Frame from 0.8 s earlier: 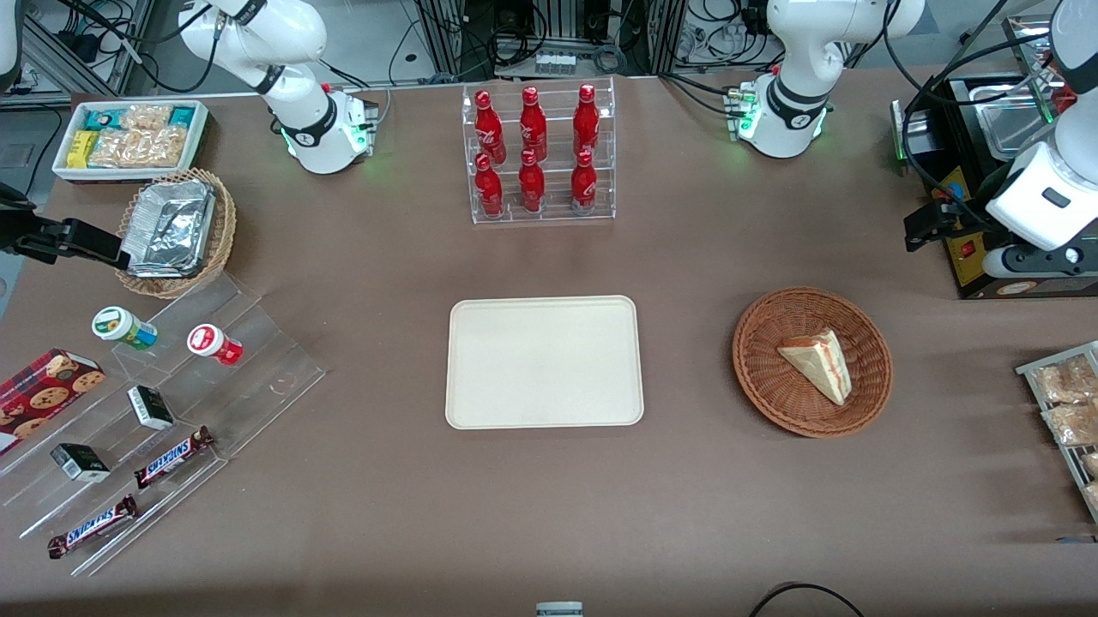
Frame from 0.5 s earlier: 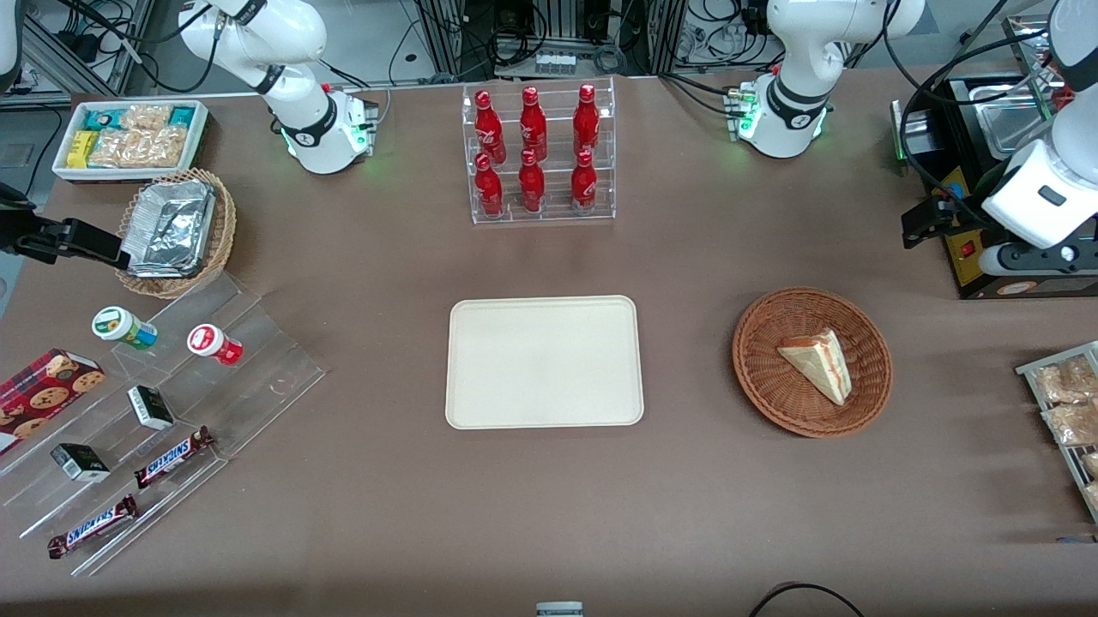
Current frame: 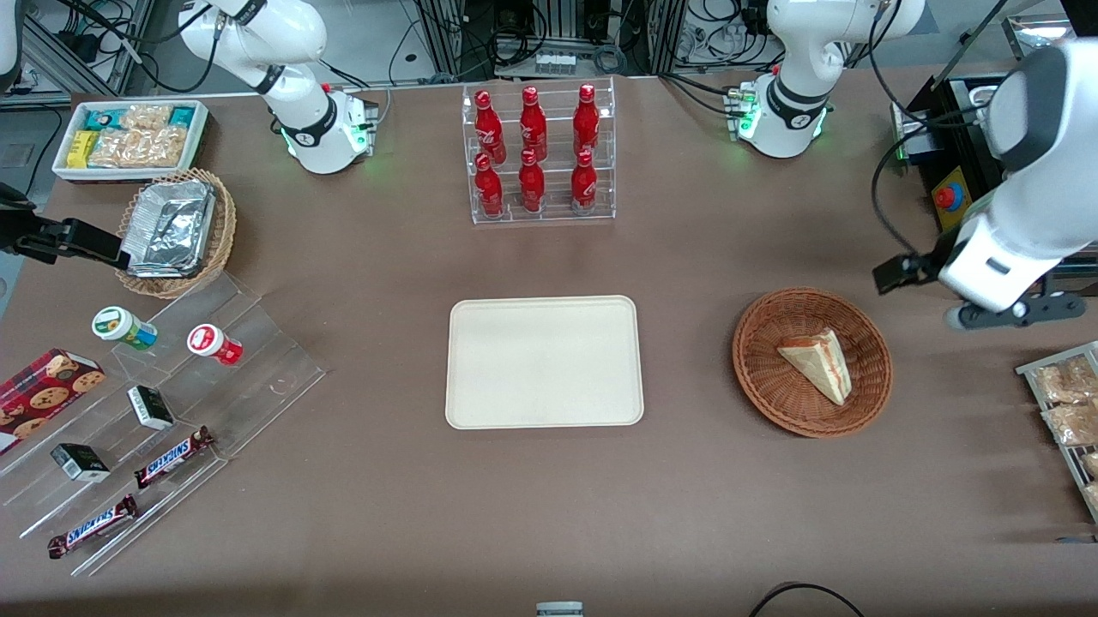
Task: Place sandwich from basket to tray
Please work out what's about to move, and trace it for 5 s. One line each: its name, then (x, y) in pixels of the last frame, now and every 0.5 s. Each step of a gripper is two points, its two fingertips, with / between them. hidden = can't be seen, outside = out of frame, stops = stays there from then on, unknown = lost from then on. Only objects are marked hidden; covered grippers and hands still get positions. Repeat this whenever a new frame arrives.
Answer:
triangular sandwich: (820, 363) (820, 363) (820, 363) (820, 363) (820, 363) (805, 361) (742, 349) (679, 337) (605, 338) (543, 342) (541, 346)
gripper: (882, 287)/(947, 280) (846, 338)/(891, 313) (827, 349)/(861, 320) (818, 356)/(849, 327) (808, 363)/(837, 333) (812, 359)/(824, 345) (799, 344)/(809, 335) (685, 307)/(695, 303) (578, 304)/(587, 302) (536, 319)/(545, 318) (536, 325)/(546, 324)

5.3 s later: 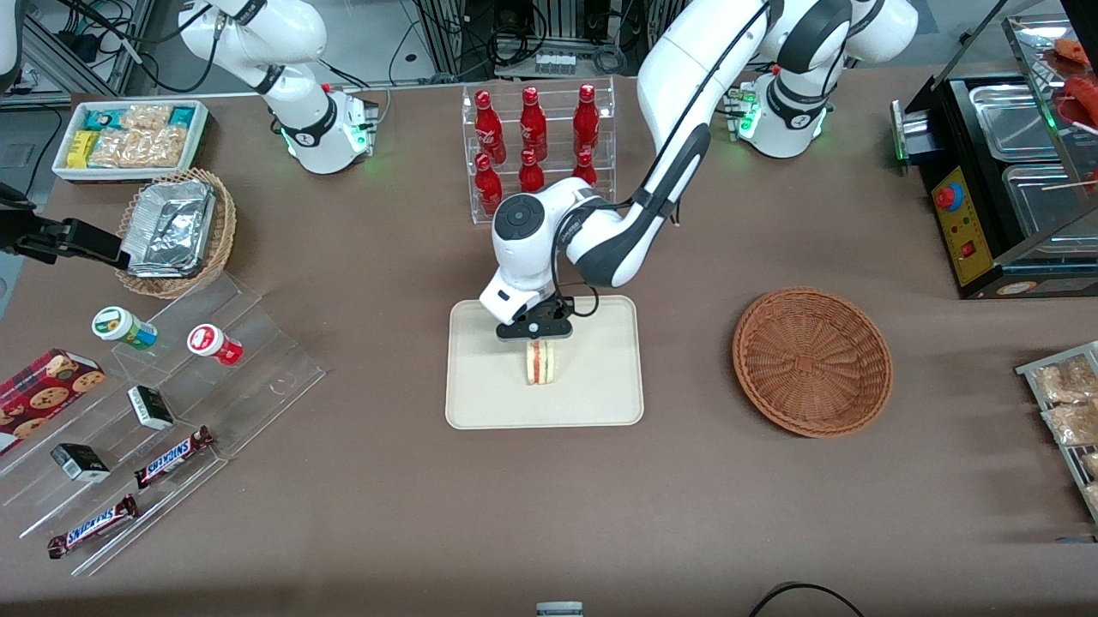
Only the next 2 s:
gripper: (533, 329)/(546, 328) (514, 330)/(559, 326) (574, 304)/(629, 290) (711, 244)/(778, 230) (892, 224)/(963, 223)

